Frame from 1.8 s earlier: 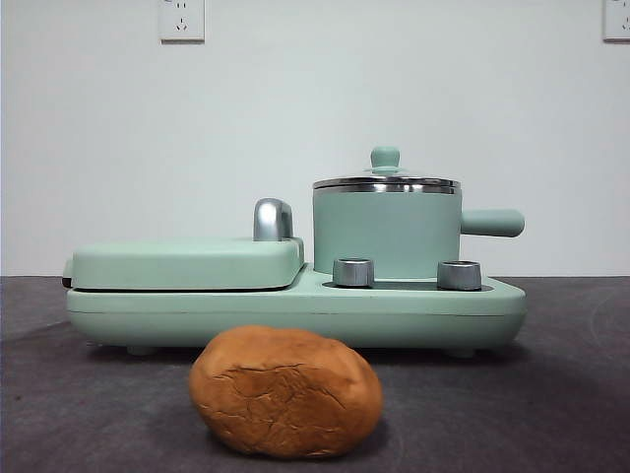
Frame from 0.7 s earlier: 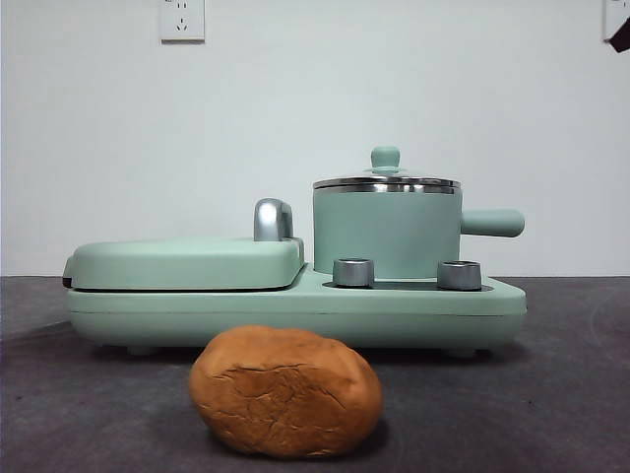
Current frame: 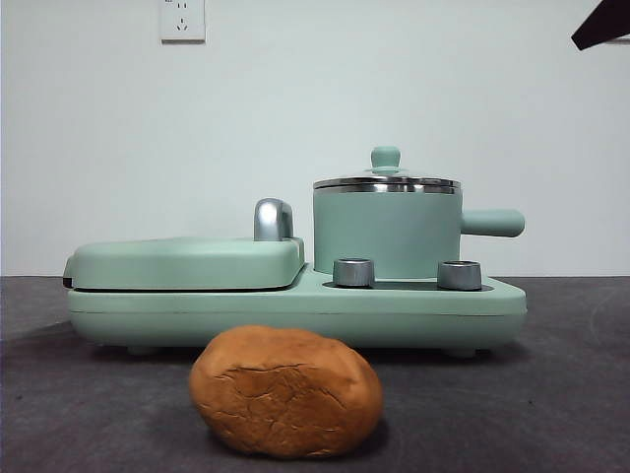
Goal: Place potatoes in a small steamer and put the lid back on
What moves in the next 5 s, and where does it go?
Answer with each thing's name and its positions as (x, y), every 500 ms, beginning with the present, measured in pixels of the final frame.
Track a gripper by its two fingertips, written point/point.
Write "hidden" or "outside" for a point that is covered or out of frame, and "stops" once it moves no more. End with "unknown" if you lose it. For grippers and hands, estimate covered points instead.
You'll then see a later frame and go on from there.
glass lid with green knob: (386, 175) (386, 175) (386, 175) (386, 175) (386, 175) (386, 175) (386, 175) (386, 174) (371, 139) (328, 51) hidden
left gripper: outside (236, 13)/(241, 6) (330, 83)/(364, 73) (369, 135)/(404, 126) (386, 162)/(412, 156) (387, 164)/(407, 159) (391, 166)/(404, 163) (394, 166)/(404, 162) (378, 127)/(388, 123) (334, 29)/(347, 25) outside
right gripper: (574, 41)/(580, 49) (567, 22)/(607, 18) (565, 19)/(608, 19) (564, 14)/(607, 13) (563, 11)/(606, 9) (563, 11)/(606, 9) (563, 11)/(606, 9) (563, 11)/(606, 9) (563, 11)/(606, 9) (563, 11)/(606, 9) (554, 7)/(596, 6)

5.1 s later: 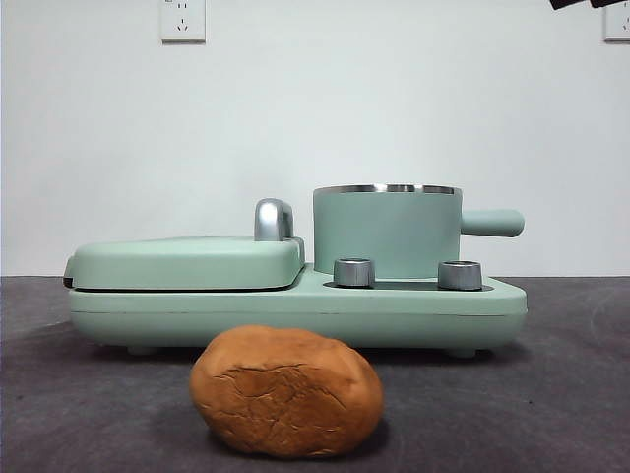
glass lid with green knob: hidden (93, 0) (66, 0) (51, 0) (51, 0) (51, 0) (52, 0) (53, 0) (56, 0) stops
brown potato: (285, 392) (285, 392) (285, 392) (285, 392) (285, 392) (287, 392) (324, 200) (370, 22) (390, 83) (387, 161) hidden
right gripper: (553, 6)/(595, 6) outside (392, 18)/(418, 49) (319, 145)/(358, 153) (261, 325)/(308, 297) (264, 396)/(302, 358) outside outside (370, 75)/(412, 67) (369, 156)/(403, 148) (365, 194)/(392, 185)

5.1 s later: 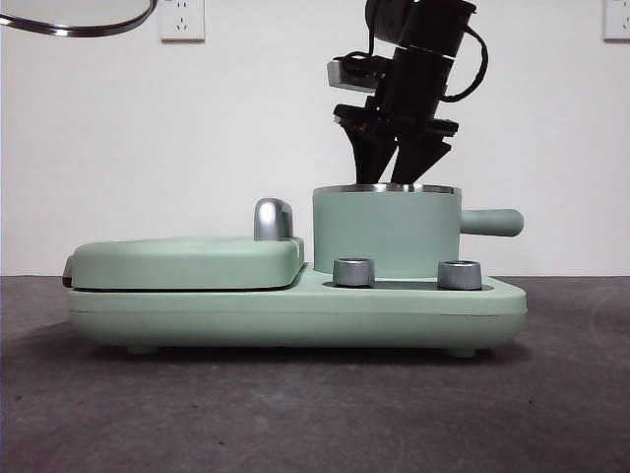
glass lid with green knob: (60, 0) (60, 0) (60, 0) (64, 0) (75, 0) (122, 0) (252, 20) (328, 88) (363, 126) (375, 156) (378, 170)
left gripper: outside outside outside outside outside outside outside (334, 68)/(348, 62) (370, 110)/(380, 105) (383, 144)/(393, 140) (387, 161)/(397, 157)
right gripper: (365, 204)/(389, 195) (360, 204)/(395, 197) (370, 34)/(414, 45) outside outside outside outside outside outside outside outside

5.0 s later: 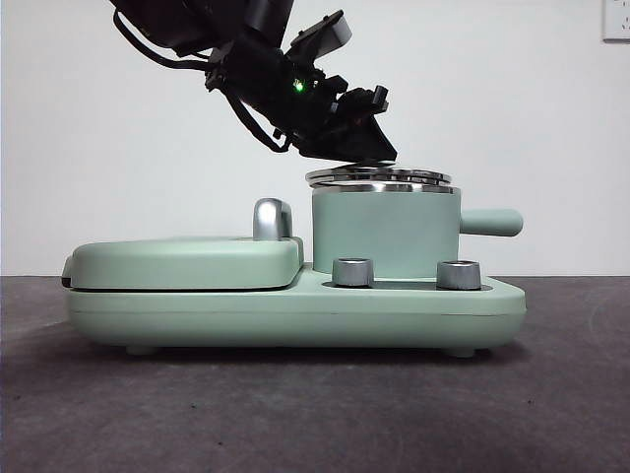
left gripper: (387, 161)/(397, 157) (391, 160)/(401, 156) (394, 164)/(404, 160) (395, 164)/(404, 160) (388, 167)/(409, 163) (362, 143)/(399, 135) (279, 76)/(319, 50) (175, 50)/(217, 7) (82, 78)/(131, 21) (62, 76)/(82, 50) (65, 68)/(72, 58)

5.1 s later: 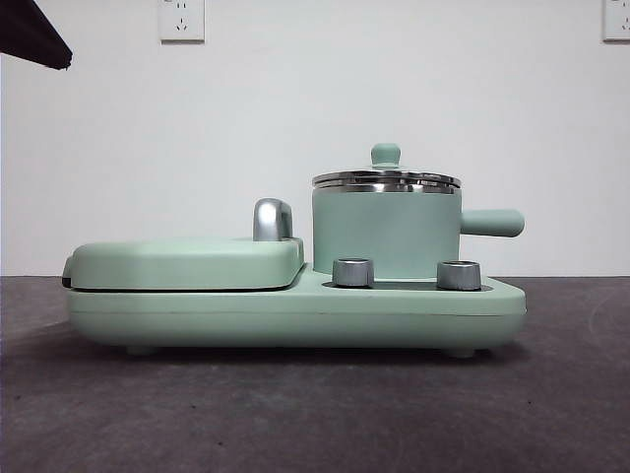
left gripper: (65, 67)/(72, 57) (26, 22)/(31, 12) outside outside outside outside outside outside outside outside outside

